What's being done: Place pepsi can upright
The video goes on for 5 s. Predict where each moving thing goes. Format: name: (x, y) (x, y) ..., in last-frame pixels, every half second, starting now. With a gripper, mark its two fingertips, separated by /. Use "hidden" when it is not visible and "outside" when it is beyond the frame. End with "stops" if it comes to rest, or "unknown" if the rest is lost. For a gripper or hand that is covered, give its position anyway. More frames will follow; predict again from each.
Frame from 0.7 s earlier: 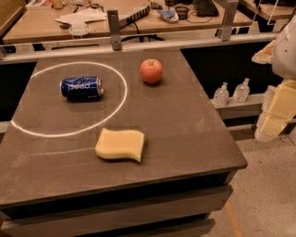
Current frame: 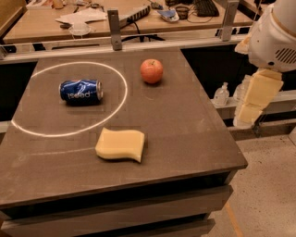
blue pepsi can: (80, 91) (80, 90) (81, 89) (82, 88) (80, 91) (81, 89) (81, 90) (81, 90) (80, 84) (78, 77) (82, 76)
robot gripper: (241, 125)/(237, 49) (200, 105)/(203, 35) (178, 95)/(184, 29) (158, 92)/(165, 28) (121, 93)/(128, 35) (93, 102)/(99, 48) (76, 107)/(83, 56) (71, 108)/(76, 68) (73, 99)/(76, 74) (72, 89)/(75, 69) (74, 88)/(77, 68)

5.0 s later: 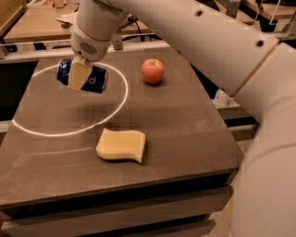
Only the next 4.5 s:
blue pepsi can: (82, 76) (93, 79) (111, 76) (132, 70) (140, 72) (141, 77) (142, 81) (143, 85) (145, 86) (146, 87)
robot gripper: (74, 88)/(77, 68) (83, 89)/(86, 69) (100, 84)/(104, 66) (121, 75)/(126, 59) (129, 76)/(135, 61) (131, 81)/(136, 65) (132, 85)/(137, 69) (133, 88)/(137, 72) (134, 98)/(149, 73) (140, 108)/(166, 73)

